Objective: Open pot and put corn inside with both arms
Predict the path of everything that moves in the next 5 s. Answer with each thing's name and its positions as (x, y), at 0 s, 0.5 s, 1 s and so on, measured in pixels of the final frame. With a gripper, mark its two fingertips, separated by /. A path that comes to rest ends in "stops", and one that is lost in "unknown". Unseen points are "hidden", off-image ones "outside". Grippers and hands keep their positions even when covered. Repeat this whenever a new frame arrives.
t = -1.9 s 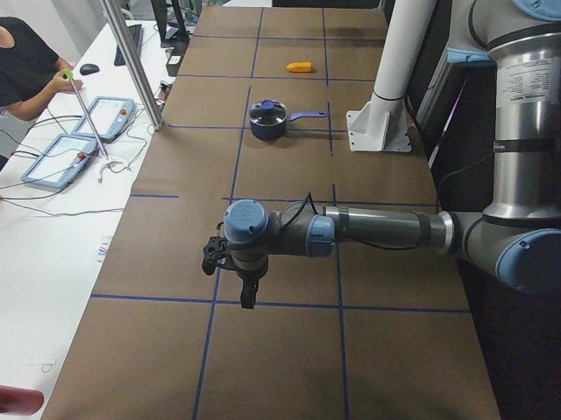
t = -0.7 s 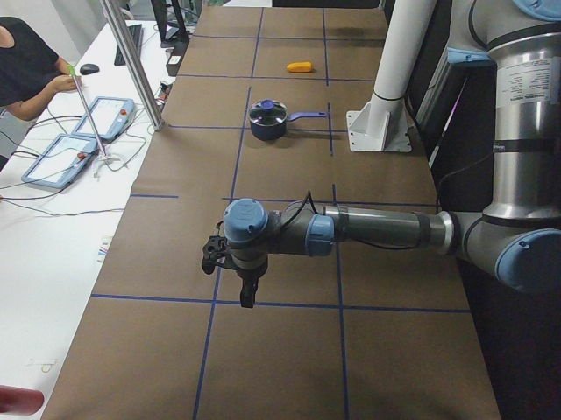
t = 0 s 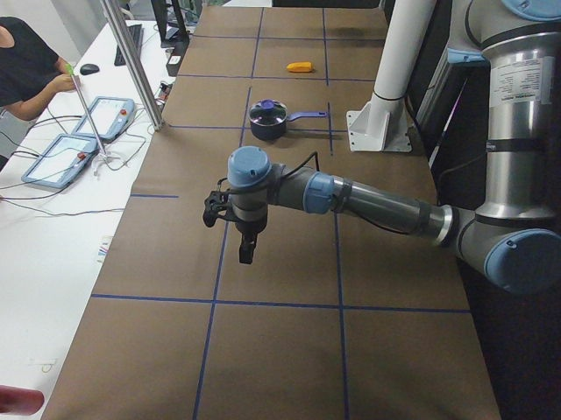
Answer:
robot's left gripper: (249, 261)/(255, 232) (264, 197)/(268, 174) (268, 160)/(272, 141) (276, 126)/(280, 111) (269, 106)/(272, 91) (262, 99)/(265, 85) (261, 104)/(263, 91) (261, 106)/(263, 93) (263, 109)/(265, 95) (266, 112)/(267, 99) (266, 114)/(268, 101)

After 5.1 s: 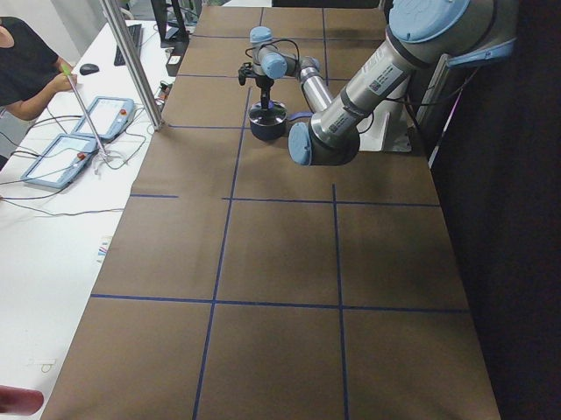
glass lid with blue knob: (267, 111) (267, 110) (267, 108) (268, 109) (270, 113) (272, 126) (274, 140) (277, 153) (278, 164) (278, 172) (279, 173)
robot's left gripper: (266, 114)/(268, 101) (267, 114)/(268, 102) (267, 112)/(268, 102) (269, 105)/(270, 95) (271, 112)/(271, 102) (269, 130)/(270, 119) (272, 142)/(273, 132) (277, 155)/(278, 144) (278, 166)/(279, 154) (278, 172)/(278, 160) (277, 173)/(278, 161)

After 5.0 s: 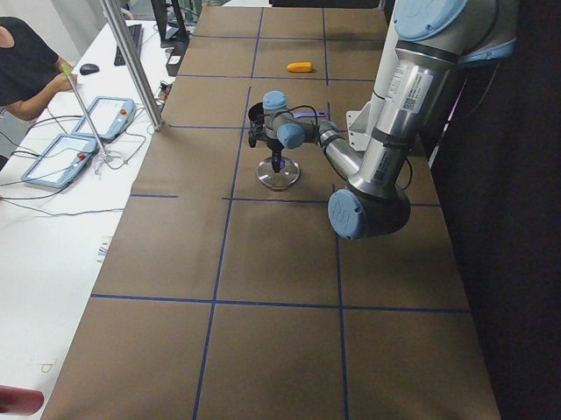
robot's left gripper: (277, 173)/(278, 161) (278, 175)/(279, 161) (276, 172)/(277, 156) (273, 169)/(274, 152) (272, 163)/(272, 146) (268, 159)/(268, 141) (263, 154)/(264, 136) (258, 153)/(259, 134) (251, 154)/(253, 135) (250, 163)/(252, 143) (241, 185)/(246, 163)
robot's right gripper: (271, 3)/outside (271, 4)/outside (270, 11)/(270, 5) (268, 21)/(270, 15) (269, 40)/(271, 35) (277, 53)/(279, 47) (290, 64)/(291, 57) (297, 69)/(298, 60) (299, 71)/(300, 64) (299, 70)/(299, 66) (296, 64)/(296, 61)

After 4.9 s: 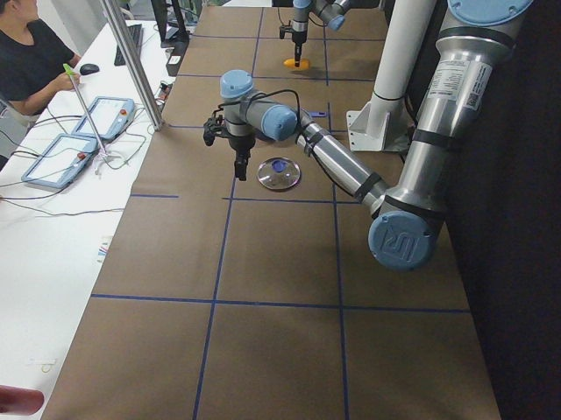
yellow corn cob: (297, 64) (289, 59) (279, 67) (272, 81) (268, 99) (266, 112) (267, 118) (268, 120) stops
robot's left gripper: (243, 179)/(247, 158) (238, 199)/(245, 177) (238, 223)/(246, 200) (230, 247)/(241, 222) (229, 251)/(240, 225) (229, 252)/(239, 226) (228, 252)/(239, 226) (228, 254)/(239, 228) (228, 261)/(237, 234) (229, 286)/(237, 256) (238, 310)/(246, 278)
robot's right gripper: (297, 66)/(297, 63) (290, 61)/(291, 58) (277, 66)/(278, 62) (269, 84)/(271, 80) (265, 104)/(266, 99) (265, 114)/(266, 110) (266, 115)/(268, 104) (265, 91)/(268, 79) (257, 55)/(257, 45) (255, 34)/(253, 25) (259, 25)/(256, 17)

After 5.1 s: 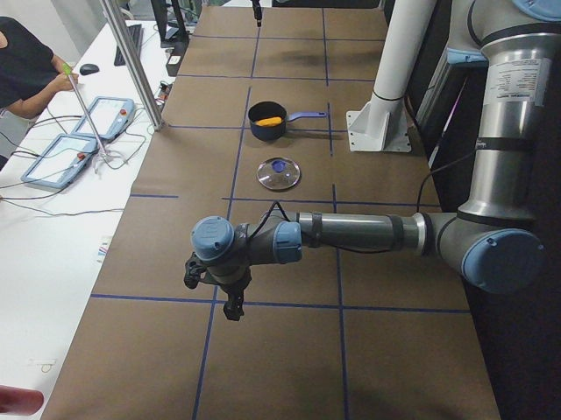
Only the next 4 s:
robot's right gripper: (259, 25)/(257, 18) (263, 19)/(261, 13) (271, 9)/(270, 3) (275, 2)/outside outside stops

